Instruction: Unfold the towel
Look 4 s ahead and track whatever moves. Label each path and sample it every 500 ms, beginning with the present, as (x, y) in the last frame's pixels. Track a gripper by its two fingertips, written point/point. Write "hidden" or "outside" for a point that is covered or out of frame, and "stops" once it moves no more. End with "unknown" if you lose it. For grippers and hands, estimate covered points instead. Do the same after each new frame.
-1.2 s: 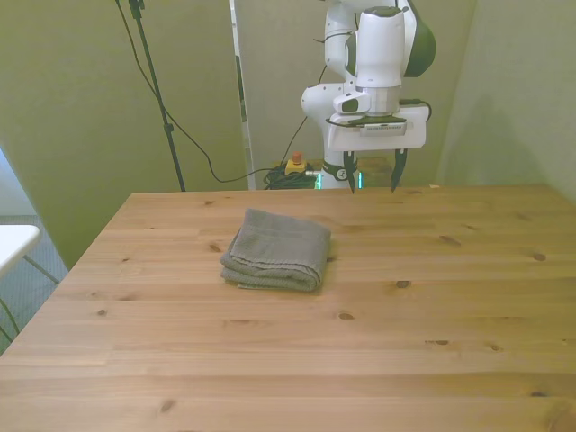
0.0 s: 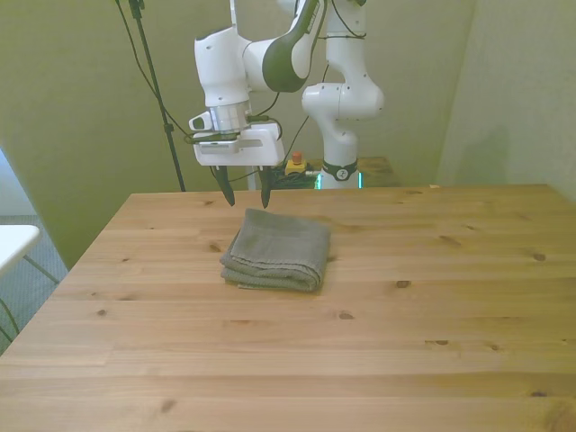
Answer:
grey towel: (277, 252) (277, 252) (277, 252) (278, 252) (278, 251) (279, 250) (302, 251) (326, 250) (333, 251)
gripper: (234, 202)/(264, 204) (233, 216)/(263, 214) (238, 221)/(268, 217) (243, 225)/(263, 222) (249, 224)/(255, 223) (264, 208)/(264, 208) (326, 189)/(326, 189) (382, 185)/(382, 185) (392, 193)/(392, 193)

